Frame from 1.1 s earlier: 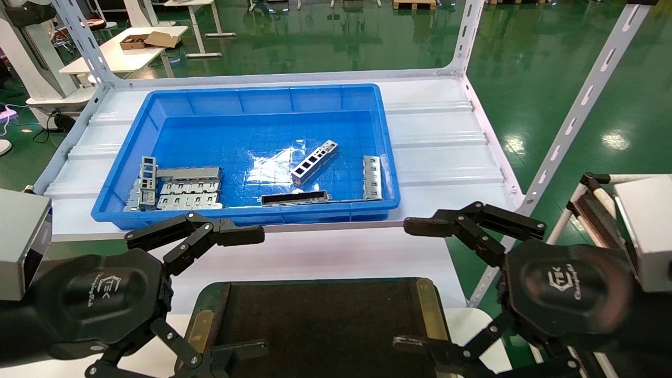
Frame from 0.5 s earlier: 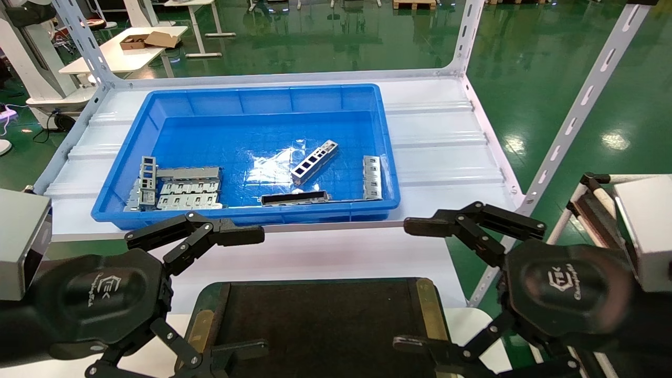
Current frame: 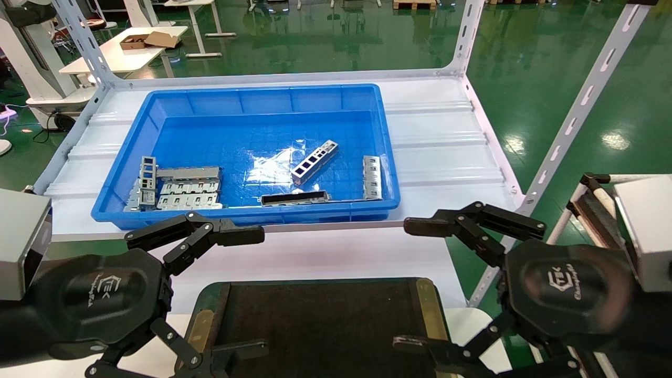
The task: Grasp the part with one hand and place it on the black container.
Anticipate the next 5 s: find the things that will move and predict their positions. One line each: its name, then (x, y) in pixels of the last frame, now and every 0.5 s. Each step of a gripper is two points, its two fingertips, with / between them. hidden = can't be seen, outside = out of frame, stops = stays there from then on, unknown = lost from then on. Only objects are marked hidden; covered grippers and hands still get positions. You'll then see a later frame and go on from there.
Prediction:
slotted silver metal bracket: (315, 162) (315, 162) (315, 162) (315, 162) (315, 162) (315, 162) (315, 161) (319, 143) (338, 142) (353, 245) (342, 337)
robot's left gripper: (250, 341)/(250, 247) (273, 293)/(262, 218) (318, 199)/(294, 155) (329, 158)/(301, 131) (326, 161)/(298, 139) (321, 165)/(296, 148) (319, 164)/(304, 155) (317, 146)/(310, 143) (332, 127)/(326, 122) (341, 273)/(336, 264) (339, 331)/(332, 327)
robot's right gripper: (404, 343)/(404, 224) (404, 343)/(404, 224) (404, 343)/(404, 224) (404, 343)/(404, 224) (403, 342)/(403, 224) (395, 330)/(397, 231) (384, 302)/(386, 250) (381, 282)/(381, 268) stops

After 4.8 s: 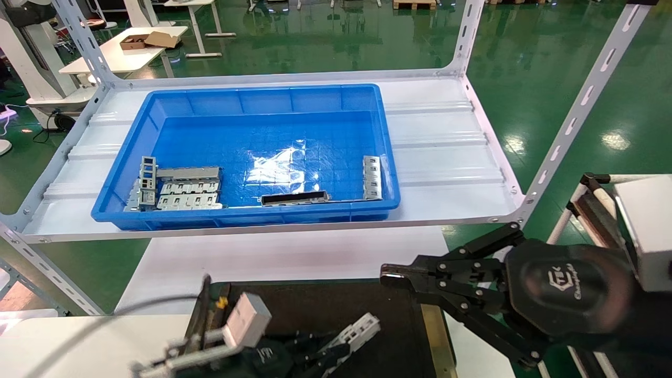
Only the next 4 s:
slotted silver metal bracket: (343, 343) (340, 328) (337, 314) stops
robot's left gripper: (339, 328)/(333, 322) (343, 316)/(336, 314) (339, 306)/(333, 306) (335, 312)/(328, 312) (335, 308)/(322, 307) (319, 322)/(295, 313) (273, 355)/(247, 331) (220, 377)/(205, 331) outside/(202, 314)
robot's right gripper: (380, 278)/(381, 272) (380, 278)/(381, 272) (380, 278)/(381, 272) (380, 278)/(381, 272) (381, 287)/(382, 263) (387, 313)/(389, 242) (399, 336)/(400, 228) (404, 343)/(404, 224) (404, 343)/(404, 224)

